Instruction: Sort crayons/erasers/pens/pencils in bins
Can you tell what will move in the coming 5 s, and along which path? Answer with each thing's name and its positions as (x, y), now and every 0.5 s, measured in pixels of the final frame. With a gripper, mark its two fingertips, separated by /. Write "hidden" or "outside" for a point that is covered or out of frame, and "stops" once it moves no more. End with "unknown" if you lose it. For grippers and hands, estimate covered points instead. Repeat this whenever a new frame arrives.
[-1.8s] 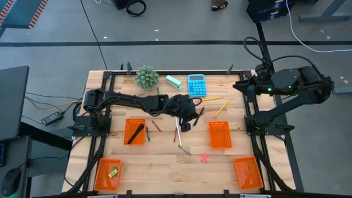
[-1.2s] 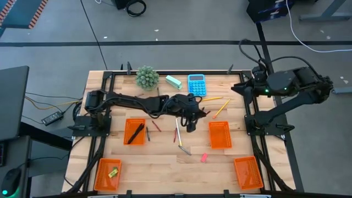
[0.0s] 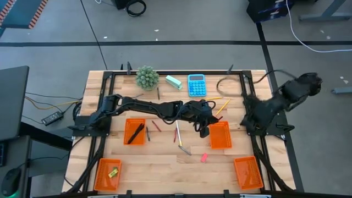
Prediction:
red crayon: (218, 120) (220, 127) (220, 131) (217, 133) (213, 137) stops
robot's left gripper: (218, 120)/(218, 121) (220, 125)/(220, 127) (220, 131)/(220, 133) (217, 135)/(217, 136) (215, 133)/(216, 133) (213, 133)/(215, 133) (214, 133)/(217, 133) (221, 134)/(222, 134) (193, 133)/(193, 133) (165, 129)/(165, 130) (163, 128)/(163, 128)
robot's right gripper: (240, 126)/(244, 122) (239, 136)/(242, 132) (237, 138)/(240, 135) (236, 138)/(239, 135) (234, 139)/(238, 135) (233, 137)/(237, 134) (233, 137)/(237, 134) (233, 137)/(236, 133) (230, 133)/(234, 129) (223, 122)/(227, 119) (216, 110)/(221, 108)

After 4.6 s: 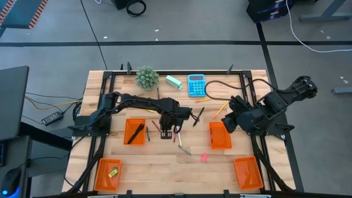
yellow pencil: (209, 100) (209, 100) (209, 100) (209, 100) (209, 100) (209, 100) (209, 100) (209, 100) (211, 102) (215, 108) (223, 123)
robot's left gripper: (165, 130)/(165, 130) (163, 127)/(163, 127) (160, 123)/(160, 124) (163, 123)/(163, 123) (167, 116)/(167, 116) (167, 116)/(167, 116) (167, 116)/(167, 117) (167, 116)/(167, 116) stops
robot's right gripper: (221, 120)/(225, 116) (212, 109)/(217, 107) (204, 103)/(207, 99) (198, 104)/(197, 99) (197, 105)/(196, 101) (198, 103)/(197, 99) (200, 104)/(199, 100) (198, 103)/(198, 101) (199, 103)/(199, 102) (205, 94)/(205, 94) (219, 107)/(219, 106)

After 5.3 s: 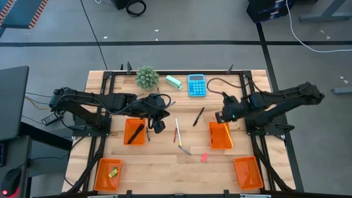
yellow pencil: (227, 133) (234, 147) (240, 160) (243, 167) (244, 169) stops
robot's left gripper: (170, 114)/(170, 114) (170, 114)/(170, 114) (170, 114)/(170, 115) (169, 115)/(169, 115) (169, 122)/(169, 123) (168, 132)/(168, 132) (169, 134)/(169, 135) (168, 138)/(168, 139) (172, 134)/(172, 134) (180, 122)/(180, 122) (179, 120)/(179, 120)
robot's right gripper: (222, 119)/(223, 119) (227, 133)/(228, 133) (232, 145)/(233, 145) (235, 152)/(236, 151) (235, 153)/(236, 152) (236, 159)/(236, 158) (237, 162)/(238, 161) (238, 165)/(239, 162) (240, 162)/(242, 159) (228, 134)/(230, 131) (210, 110)/(210, 106)

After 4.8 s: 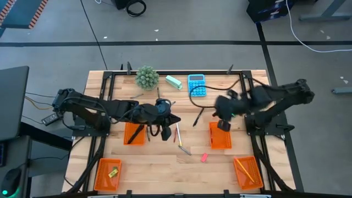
yellow pencil: hidden (222, 108) hidden hidden hidden (221, 107) (218, 104) (218, 108) (221, 119) (226, 135) (235, 152)
robot's left gripper: (180, 120)/(181, 120) (175, 116)/(175, 117) (172, 109)/(172, 109) (172, 108)/(172, 108) (172, 106)/(172, 107) (171, 106)/(172, 106) (170, 106)/(171, 107) (169, 106)/(169, 106) (169, 106)/(169, 107) (169, 109)/(170, 109) (169, 109)/(169, 110)
robot's right gripper: (215, 115)/(216, 111) (209, 110)/(207, 107) (219, 116)/(216, 113) (215, 118)/(213, 115) (216, 119)/(214, 117) (215, 117)/(215, 117) (205, 109)/(205, 108) (198, 102)/(199, 101) (214, 105)/(215, 104) (217, 119)/(218, 118) (224, 132)/(225, 131)

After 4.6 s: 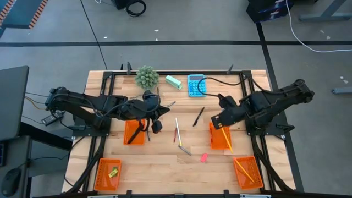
yellow pencil: (227, 138) (237, 156) (243, 164) (245, 166) (247, 168) stops
robot's left gripper: (169, 109)/(170, 109) (169, 109)/(169, 109) (169, 108)/(169, 109) (170, 109)/(170, 109) (170, 114)/(170, 114) (173, 117)/(173, 118) (172, 123)/(173, 123) (172, 124)/(173, 124) stops
robot's right gripper: (218, 121)/(219, 121) (226, 135)/(227, 134) (234, 147)/(235, 146) (233, 150)/(234, 149) (237, 156)/(238, 155) (238, 159)/(239, 158) (238, 160)/(239, 158) (238, 161)/(239, 159) (237, 161)/(238, 159) (225, 162)/(225, 159) (208, 153)/(206, 146)

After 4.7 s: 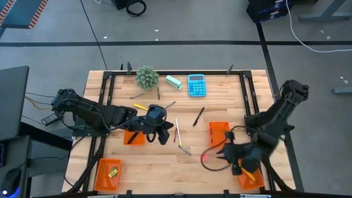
pink eraser: (204, 158) hidden hidden hidden hidden hidden (195, 141) (191, 137) stops
robot's left gripper: (173, 125)/(174, 125) (173, 127)/(173, 127) (172, 131)/(173, 132) (172, 133)/(172, 133) (172, 133)/(172, 133) (172, 133)/(172, 133) (178, 138)/(178, 141) (184, 128)/(182, 138) (196, 131)/(194, 140) (196, 131)/(194, 139) (193, 128)/(191, 136)
robot's right gripper: (217, 157)/(217, 154) (206, 155)/(202, 148) (205, 161)/(201, 155) (206, 161)/(202, 155) (204, 158)/(203, 157) (202, 156)/(201, 154) (194, 139)/(193, 137) stops

